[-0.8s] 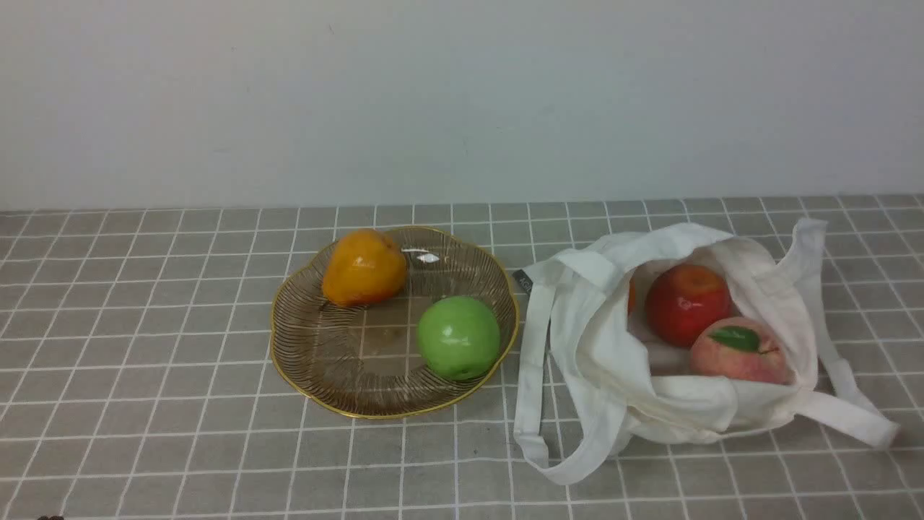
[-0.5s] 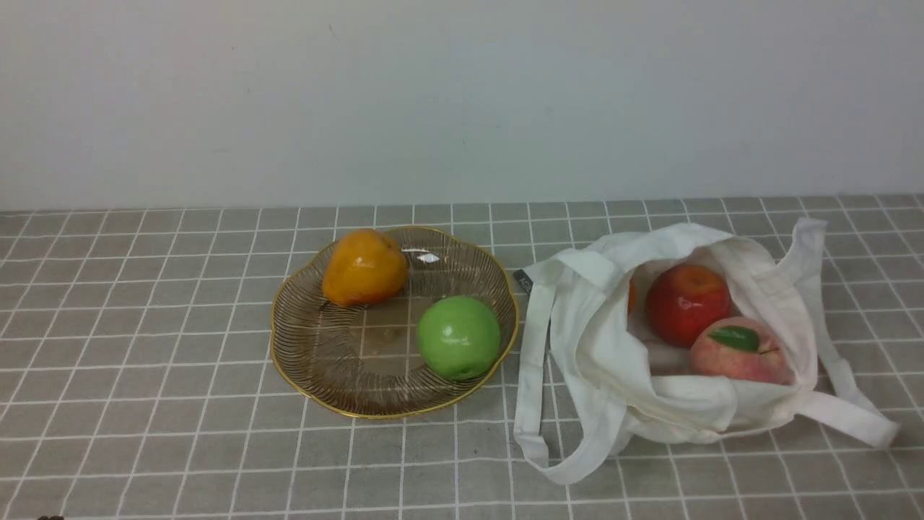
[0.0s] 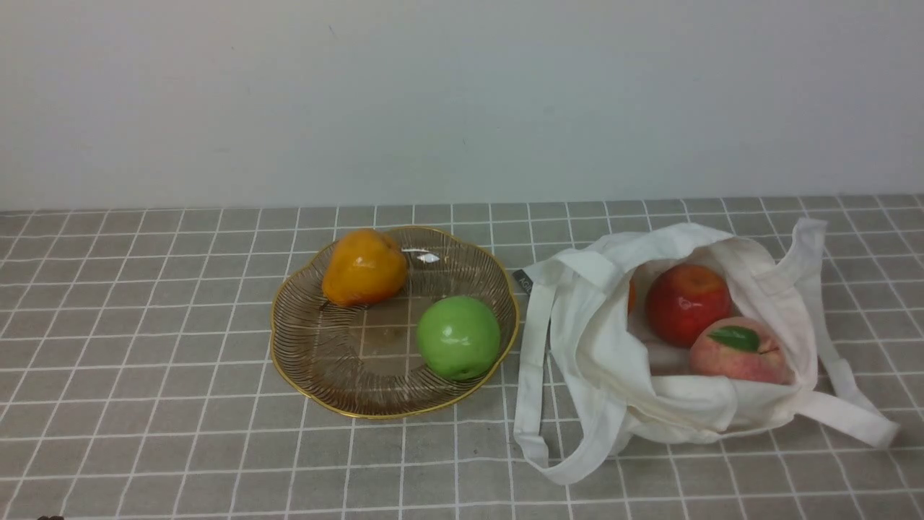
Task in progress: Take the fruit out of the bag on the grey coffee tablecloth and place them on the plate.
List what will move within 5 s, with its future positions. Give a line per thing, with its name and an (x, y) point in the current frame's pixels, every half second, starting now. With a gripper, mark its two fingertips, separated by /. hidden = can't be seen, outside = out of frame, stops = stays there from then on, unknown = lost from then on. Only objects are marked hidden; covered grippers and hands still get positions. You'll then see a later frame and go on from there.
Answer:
pink peach with green leaf: (742, 357) (742, 357) (742, 357) (742, 357) (742, 357) (742, 357) (742, 357) (751, 350) (745, 306) (523, 282) (425, 256)
robot's right gripper: outside outside outside outside (813, 403)/(816, 403) (734, 326)/(784, 316) (698, 350)/(770, 334) (712, 354)/(777, 337) (753, 294)/(830, 279) (485, 248)/(551, 234) (383, 245)/(443, 222)

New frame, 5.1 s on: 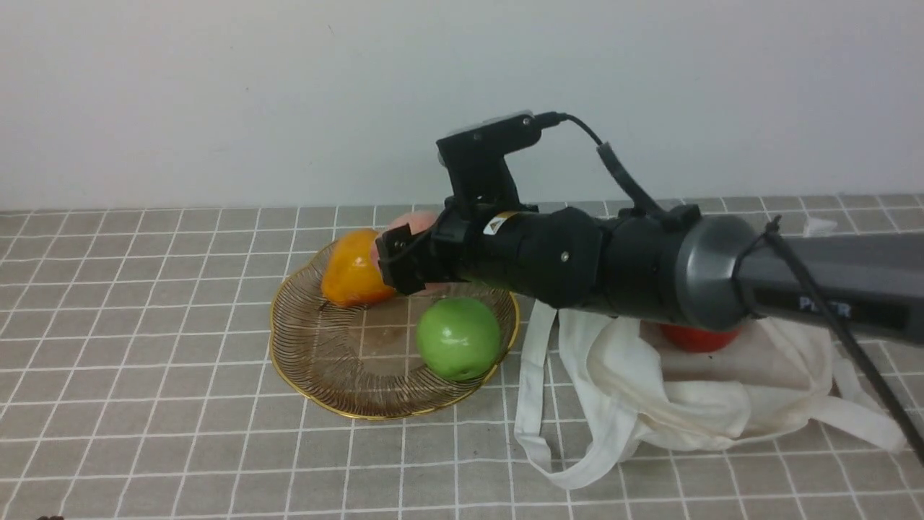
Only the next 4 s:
pink peach with green leaf: (419, 248) (446, 269) (442, 267) (438, 265) stops
robot's right gripper: (386, 247)/(450, 222) (390, 254)/(455, 225) (670, 245)/(680, 240) (865, 392)/(865, 392) (897, 371)/(897, 371) (872, 415)/(873, 415) outside outside outside

